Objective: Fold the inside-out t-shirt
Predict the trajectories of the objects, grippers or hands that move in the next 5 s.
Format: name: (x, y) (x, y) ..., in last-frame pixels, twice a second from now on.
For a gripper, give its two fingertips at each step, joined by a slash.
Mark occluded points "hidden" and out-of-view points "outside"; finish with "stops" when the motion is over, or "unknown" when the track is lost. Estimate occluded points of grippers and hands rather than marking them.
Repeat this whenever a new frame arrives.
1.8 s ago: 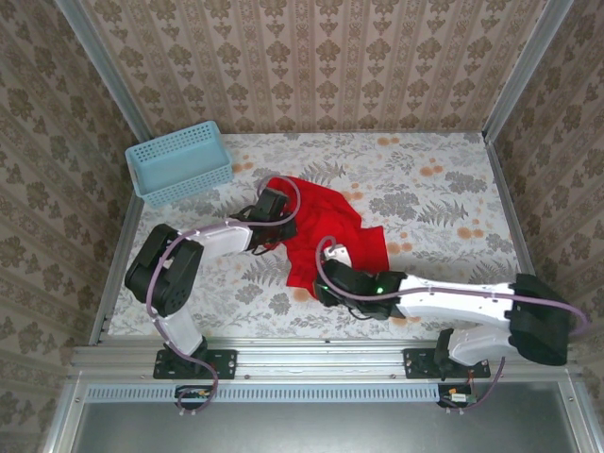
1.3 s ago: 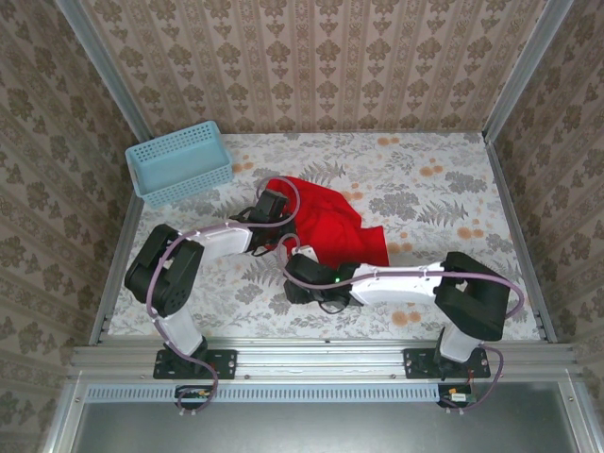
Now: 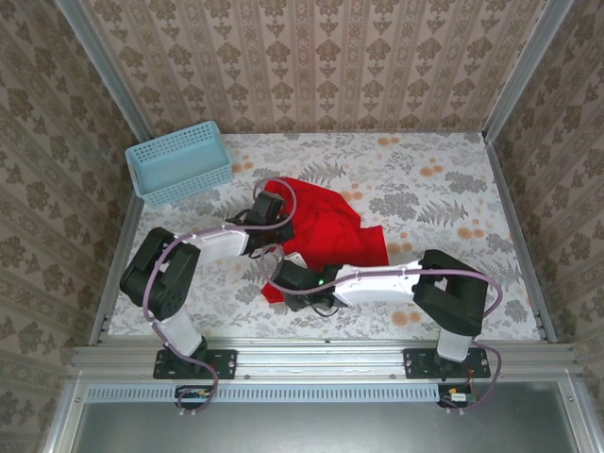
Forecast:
robot's right gripper: (291, 294)/(298, 290) (287, 285)/(298, 280) (292, 285)/(299, 282) (304, 294)/(304, 294) (317, 306)/(322, 304) (311, 312)/(325, 305) (324, 303)/(325, 303) (347, 305)/(353, 301) (324, 293)/(341, 286) (302, 276)/(316, 270) (309, 267)/(319, 263)

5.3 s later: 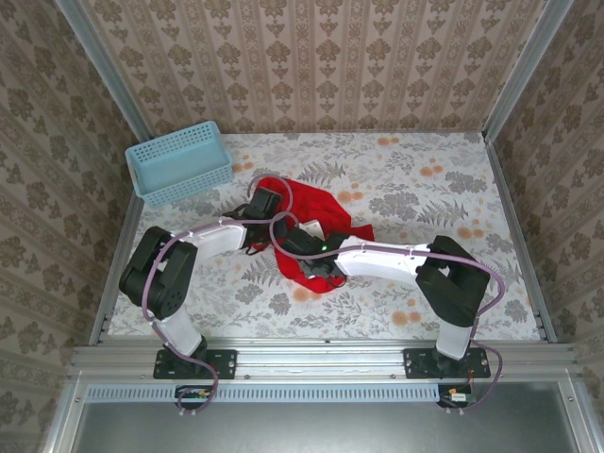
red t-shirt: (314, 236) (314, 236) (315, 234) (327, 238) (336, 242) (335, 243) (339, 241) (347, 238) (344, 257) (343, 267) (344, 252)
robot's left gripper: (279, 229)/(280, 229) (279, 229)/(280, 229) (278, 229)/(279, 228) (292, 231)/(293, 231) (257, 254)/(271, 251) (264, 279)/(281, 277) (267, 269)/(268, 268) (224, 227)/(224, 227) (219, 226)/(220, 226) (234, 292)/(237, 290) (229, 280)/(242, 274)
robot's right gripper: (316, 259)/(320, 257) (333, 257)/(334, 257) (361, 260)/(362, 260) (405, 248)/(405, 248) (440, 231)/(440, 231) (439, 232)/(440, 233) (448, 231)/(449, 231) (479, 220)/(480, 220) (486, 215)/(486, 215) (472, 243)/(473, 244) (470, 248)/(471, 248)

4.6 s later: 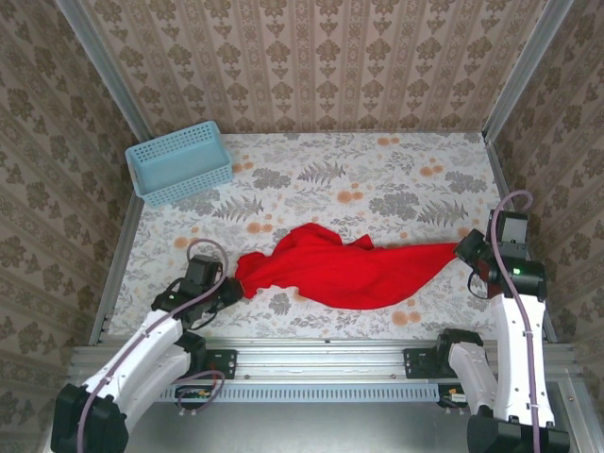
red t-shirt: (343, 268) (344, 248) (345, 229) (345, 216) (342, 229) (339, 242) (338, 244) (338, 244) (338, 244) (338, 244) (347, 217)
robot's left gripper: (232, 292)/(239, 289) (229, 278)/(242, 272) (233, 274)/(234, 274) (192, 170)/(192, 170) (229, 278)/(230, 277) (230, 276)/(242, 268) (243, 279)/(255, 275) (249, 282)/(255, 279) (249, 280)/(259, 277) (252, 281)/(259, 279) (248, 239)/(249, 239)
robot's right gripper: (471, 247)/(472, 247) (470, 248)/(471, 248) (473, 247)/(474, 247) (525, 183)/(526, 183) (481, 243)/(482, 244) (480, 245)/(481, 245) (479, 245)/(479, 245) (478, 245)/(479, 245) (478, 245)/(478, 246) (478, 245)/(478, 246) (485, 225)/(486, 225)

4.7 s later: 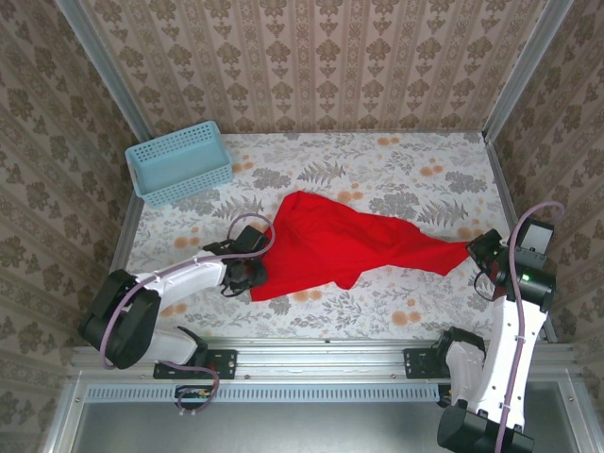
red t-shirt: (338, 244) (354, 198) (370, 194) (366, 228) (363, 148) (354, 145) (345, 197) (344, 220) stops
robot's left gripper: (253, 280)/(257, 279) (211, 154)/(211, 154) (161, 120)/(162, 120) (212, 149)/(212, 149) (215, 84)/(215, 84) (197, 101)/(198, 101) (248, 267)/(248, 267) (221, 279)/(239, 270) (254, 168)/(274, 162) (266, 165)/(279, 163) (275, 169)/(282, 168)
robot's right gripper: (478, 245)/(478, 246) (523, 160)/(523, 161) (602, 85)/outside (578, 92)/(579, 93) (513, 46)/(514, 46) (521, 73)/(522, 74) (455, 252)/(455, 253) (462, 254)/(476, 279) (391, 178)/(417, 191) (368, 163)/(389, 170) (378, 173)/(396, 181)

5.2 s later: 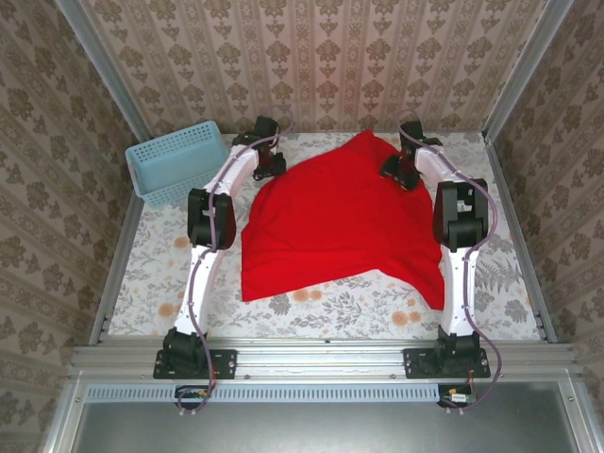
red t-shirt: (344, 221) (348, 224) (352, 227) (352, 230) (352, 232) (352, 232) (351, 233) (351, 240) (351, 246) (352, 252) (352, 253)
robot's left gripper: (275, 173)/(280, 172) (270, 172)/(270, 172) (233, 137)/(233, 137) (252, 144)/(252, 144) (254, 171)/(254, 171) (251, 178)/(251, 178) (246, 170)/(246, 170) (226, 173)/(226, 172) (216, 173)/(216, 173) (233, 263)/(233, 263) (228, 248)/(228, 247)
robot's right gripper: (385, 177)/(402, 186) (412, 193)/(420, 200) (431, 212)/(435, 217) (409, 190)/(424, 200) (390, 156)/(405, 161) (388, 148)/(402, 152) (389, 158)/(396, 162) (398, 156)/(399, 156) (415, 152)/(416, 152) (416, 265)/(432, 275) (418, 208)/(430, 214)

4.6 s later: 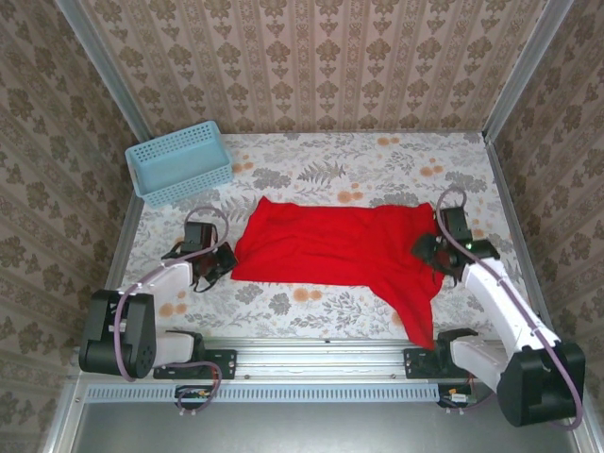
red t-shirt: (352, 253) (352, 253) (352, 253) (352, 253) (352, 252) (342, 237) (328, 219) (326, 214) (328, 213) (361, 208) (342, 233)
robot's left gripper: (233, 262)/(233, 262) (227, 248)/(227, 248) (227, 250)/(227, 250) (227, 250)/(227, 250) (227, 249)/(227, 249) (207, 191)/(207, 190) (188, 159)/(188, 159) (181, 175)/(182, 175) (187, 168)/(188, 167) (136, 177)/(136, 177) (165, 145)/(165, 145)
robot's right gripper: (419, 249)/(435, 259) (422, 213)/(432, 219) (423, 220)/(432, 225) (420, 221)/(428, 225) (429, 220)/(430, 220) (439, 131)/(439, 131) (441, 100)/(442, 101) (482, 66)/(483, 67) (458, 78)/(459, 78) outside (524, 23)/(525, 23)

